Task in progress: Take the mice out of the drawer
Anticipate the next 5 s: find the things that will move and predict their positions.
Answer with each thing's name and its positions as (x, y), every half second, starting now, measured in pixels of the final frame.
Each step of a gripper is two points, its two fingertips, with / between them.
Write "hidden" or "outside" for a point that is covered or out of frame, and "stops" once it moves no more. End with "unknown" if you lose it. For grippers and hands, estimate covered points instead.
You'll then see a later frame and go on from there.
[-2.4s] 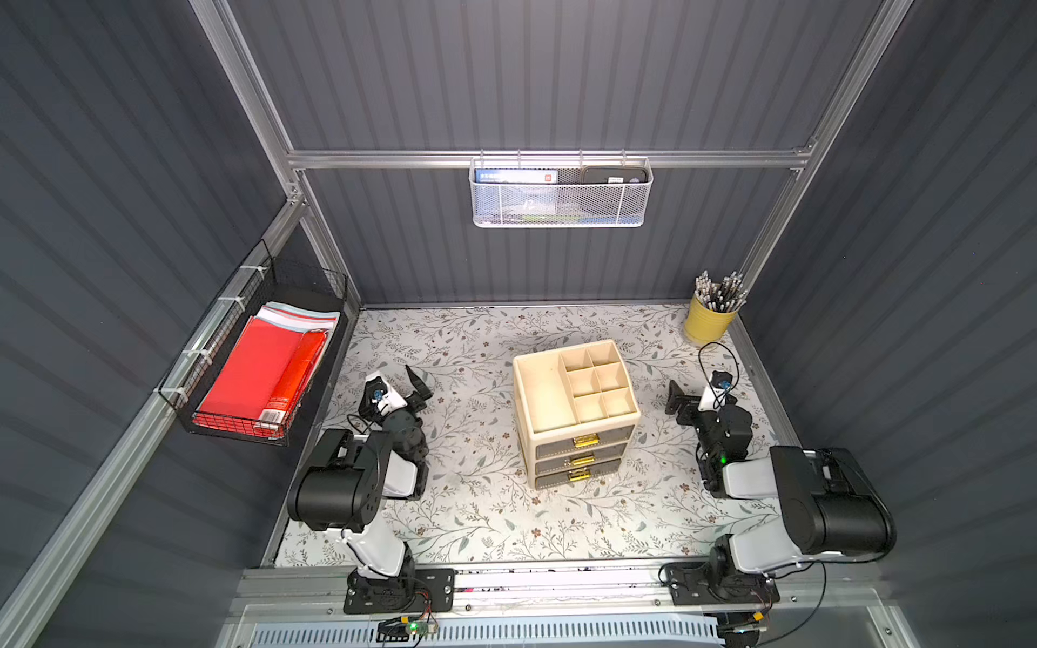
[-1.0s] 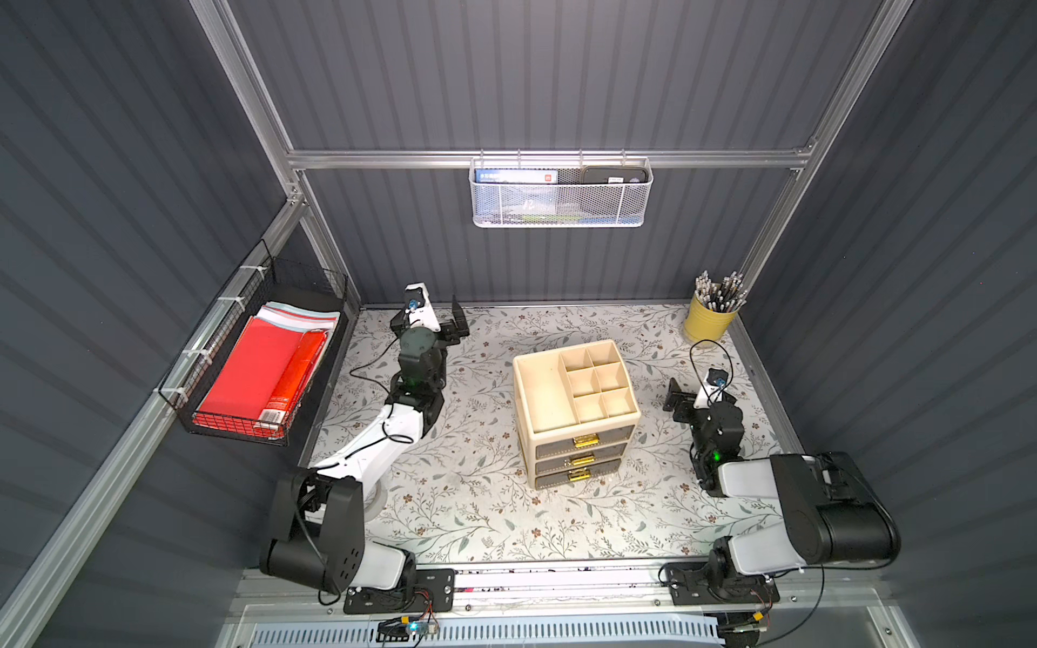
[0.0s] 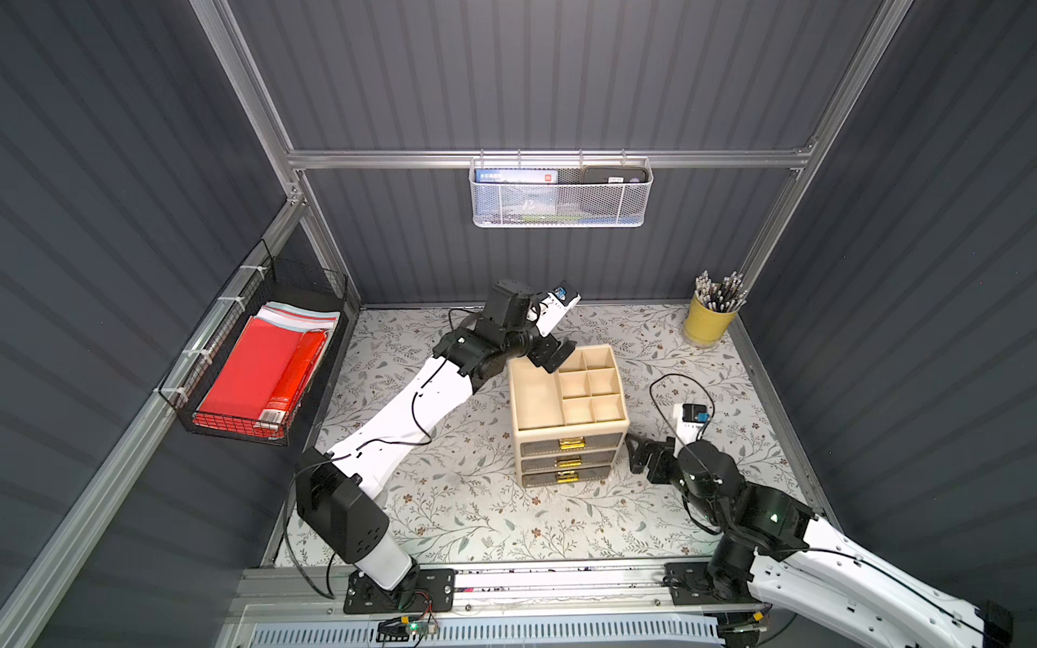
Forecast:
beige drawer organizer: (567, 415) (562, 415) (559, 415) (564, 408) (565, 394) (557, 390) stops
translucent gray drawer with yellow handle: (569, 413) (563, 414) (559, 415) (565, 407) (568, 392) (559, 387) stops
robot's left gripper: (541, 309)/(572, 343) (519, 304)/(554, 335) (510, 313)/(543, 344) (527, 338)/(544, 358) (521, 334)/(534, 345) (471, 324)/(488, 329) (485, 316)/(524, 339) (511, 310)/(536, 329) (489, 308)/(520, 330) (505, 324)/(526, 340) (520, 340)/(523, 342)
robot's right gripper: (627, 436)/(666, 439) (618, 460)/(659, 458) (591, 496)/(631, 481) (582, 512)/(618, 496) (586, 487)/(624, 474) (598, 400)/(624, 398) (590, 425)/(610, 417) (593, 442)/(611, 433) (593, 449)/(612, 438) (591, 447)/(613, 436) (589, 440)/(610, 430)

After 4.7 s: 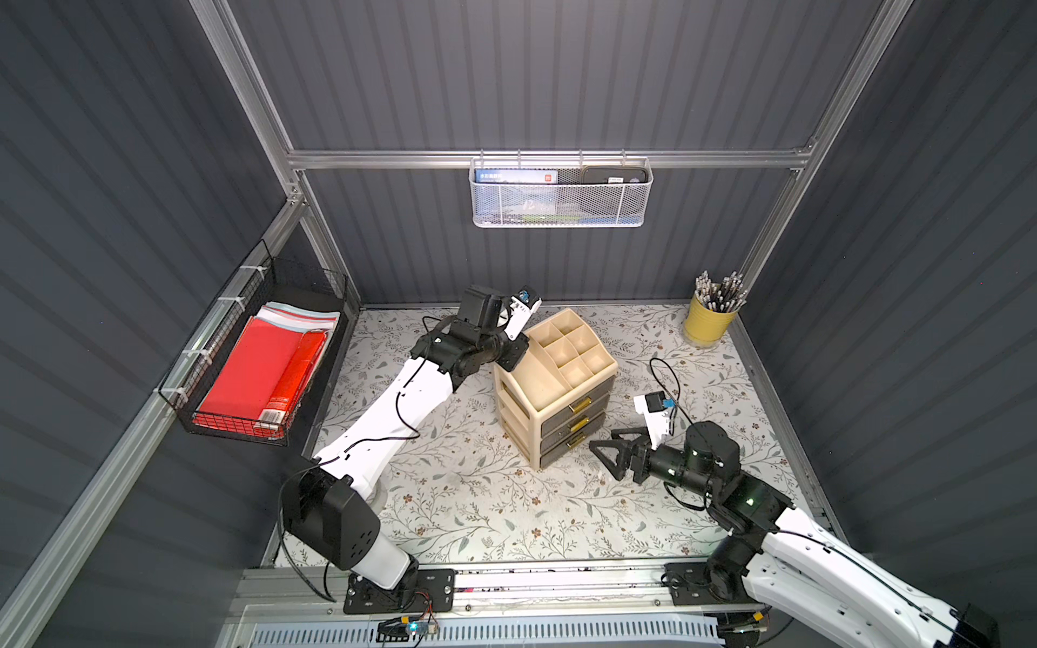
beige drawer organizer: (556, 389) (549, 384) (535, 378) (533, 375) (537, 373) (539, 370) (540, 364) (557, 376) (538, 368) (516, 352) (524, 361)
translucent gray drawer with yellow handle: (557, 386) (553, 381) (539, 375) (537, 372) (541, 371) (543, 368) (544, 363) (562, 374) (566, 376) (546, 356) (551, 380)
light blue mouse: hidden hidden hidden hidden hidden hidden hidden hidden (577, 391) (558, 371) (561, 397)
robot's left gripper: (515, 332)/(525, 341) (515, 342)/(518, 344) (491, 340)/(495, 342) (492, 339)/(495, 341) (501, 339)/(504, 341) (501, 340)/(504, 341) (505, 329)/(508, 331) (518, 335)/(521, 337) (497, 328)/(500, 330) (480, 317)/(483, 318) (495, 328)/(498, 329)
robot's right gripper: (591, 443)/(612, 432) (598, 423)/(619, 417) (600, 408)/(603, 410) (583, 394)/(585, 397) (571, 389)/(573, 391) (568, 387)/(570, 389) (572, 381)/(572, 382) (592, 393)/(593, 394) (611, 415)/(612, 415) (614, 391)/(632, 394) (579, 370)/(604, 370)

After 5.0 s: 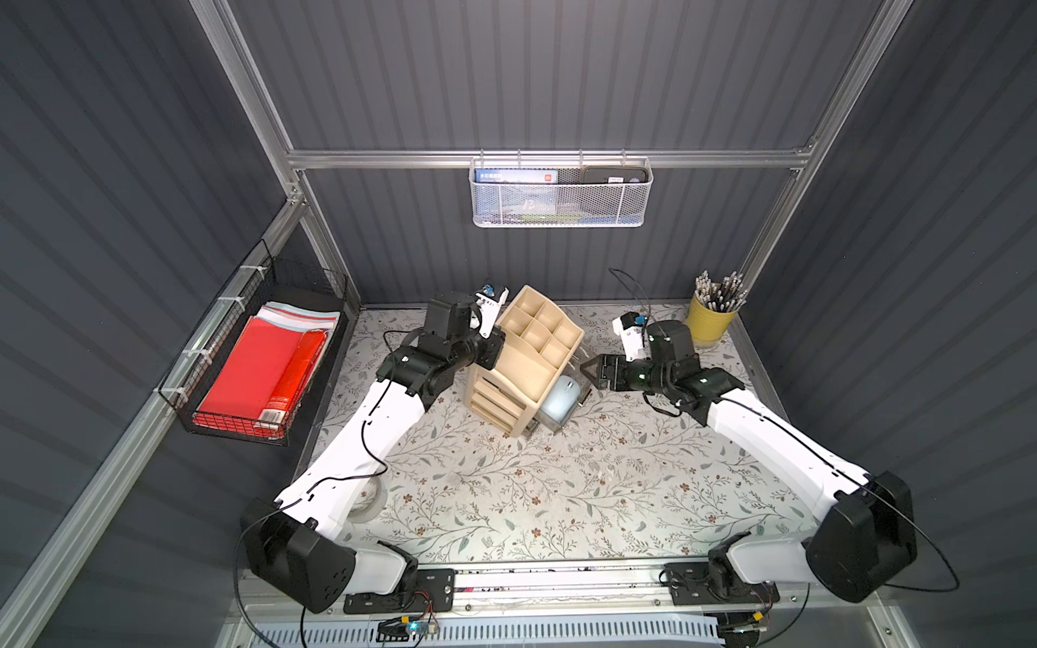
translucent gray drawer with yellow handle: (551, 381) (561, 364) (567, 360) (575, 361) (575, 361) (575, 361) (575, 361) (572, 363) (564, 367) stops
light blue mouse: (561, 399) (572, 377) (580, 369) (584, 373) (582, 374) (582, 374) (582, 374) (573, 379) hidden hidden hidden
robot's left gripper: (494, 328)/(497, 329) (495, 323)/(498, 324) (484, 322)/(487, 322) (470, 315)/(487, 320) (472, 266)/(517, 282) (566, 313)/(594, 332) (572, 328)/(595, 343) (570, 343)/(594, 361) (550, 358)/(574, 378) (552, 377)/(575, 398) (561, 375)/(579, 391)
robot's right gripper: (581, 368)/(606, 368) (574, 366)/(601, 365) (588, 362)/(618, 359) (601, 364)/(631, 362) (649, 351)/(679, 361) (617, 383)/(636, 398) (597, 384)/(614, 399) (592, 378)/(607, 393) (580, 386)/(595, 397) stops

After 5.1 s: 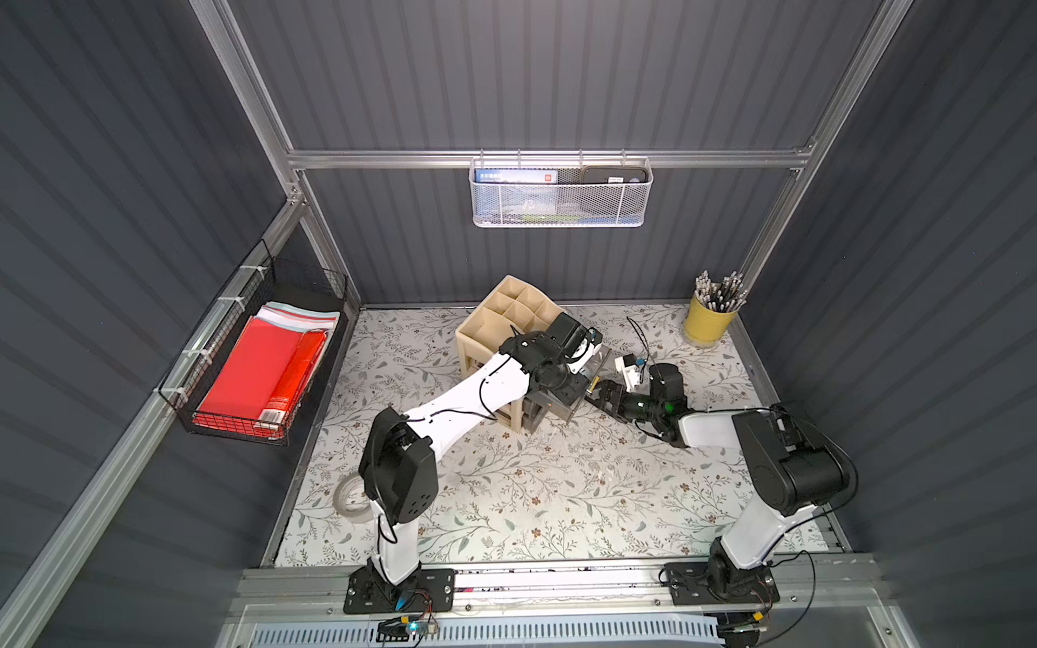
light blue mouse: hidden hidden (577, 330) (586, 403) (557, 498) (533, 519) (526, 524) (519, 528) stops
robot's left gripper: (561, 375)/(579, 391) (561, 372)/(579, 389) (558, 339)/(578, 355) (572, 414)/(595, 438) (545, 509)/(568, 521) (515, 530)/(539, 526) (490, 535)/(522, 527) (507, 520)/(552, 512) (531, 421)/(583, 419) (553, 321)/(586, 331) (591, 335)/(591, 335)

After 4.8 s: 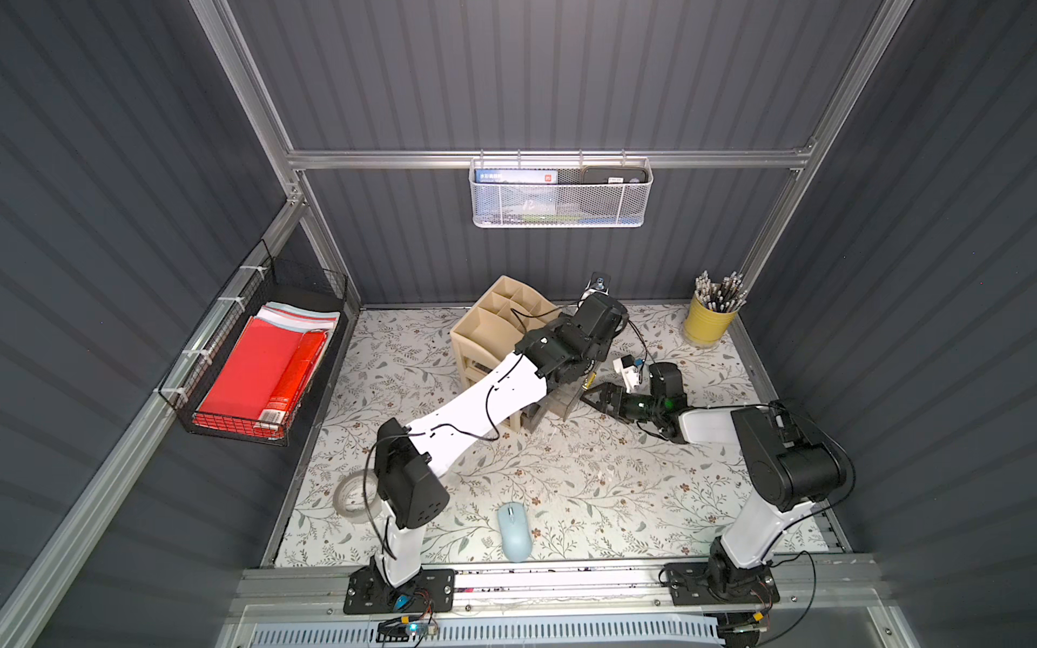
beige drawer organizer: (507, 352) (507, 352) (501, 348) (499, 347) (499, 347) (499, 347) (495, 346) (490, 344) (477, 344) (466, 348) (465, 348)
translucent gray drawer with yellow handle: (562, 369) (562, 369) (554, 371) (550, 371) (549, 371) (548, 371) (539, 372) (531, 374) (514, 378) (501, 384) (500, 384)
robot's left gripper: (586, 322)/(587, 322) (583, 337)/(583, 337) (555, 334)/(556, 334) (557, 346)/(557, 346) (569, 356)/(569, 356) (554, 361)/(555, 361) (536, 363)/(536, 363) (516, 359)/(516, 358) (494, 360)/(494, 360) (483, 364)/(484, 364) (525, 372)/(526, 372)

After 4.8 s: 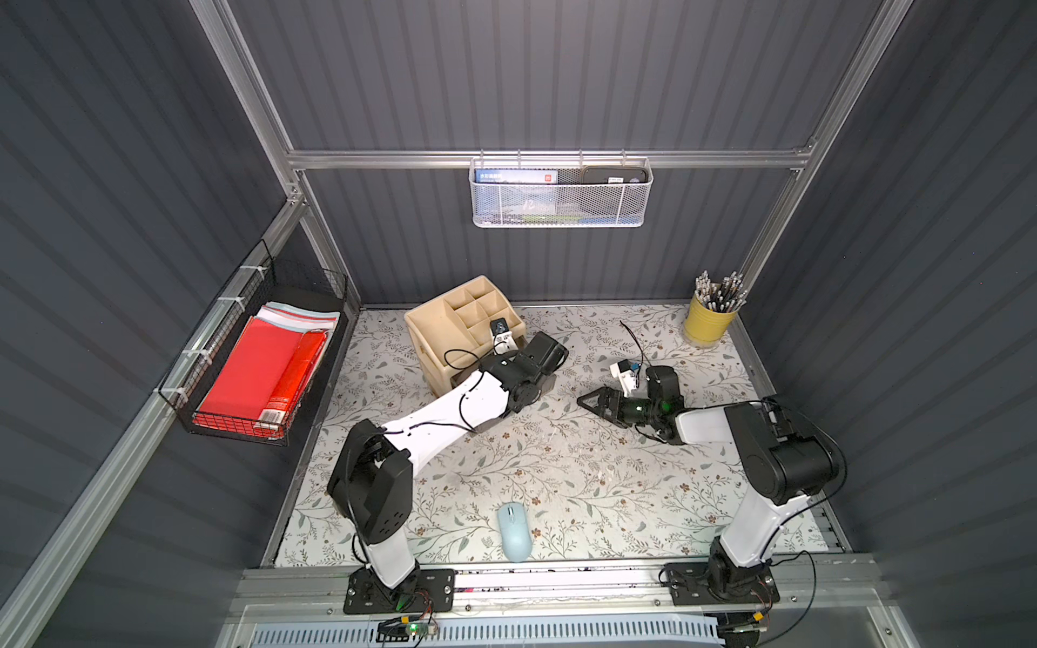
beige drawer organizer: (465, 348) (465, 348) (465, 348) (465, 348) (465, 348) (465, 348) (468, 344) (497, 341) (522, 344) (522, 350) (518, 351)
translucent gray drawer with yellow handle: (501, 384) (500, 383) (499, 382) (499, 382) (499, 382) (498, 382) (504, 375) (540, 357) (569, 348) (565, 355) (562, 356)
silver mouse: hidden hidden (475, 376) (475, 376) (475, 376) (474, 376) (479, 371) (521, 361) (555, 357) (556, 364) (552, 367)
robot's left gripper: (505, 367)/(506, 367) (530, 347)/(531, 347) (380, 305)/(422, 296) (358, 296)/(403, 289) (371, 294)/(415, 293) (386, 301)/(427, 301) (411, 302)/(429, 303) (458, 310)/(467, 311) (482, 323)/(485, 323) stops
robot's right gripper: (578, 402)/(594, 410) (577, 402)/(593, 411) (577, 403)/(593, 411) (577, 404)/(593, 412) (576, 403)/(592, 411) (575, 403)/(592, 411) (576, 405)/(592, 413) (588, 350)/(614, 357) (599, 333)/(628, 334) (574, 348)/(575, 348) (548, 370)/(549, 370)

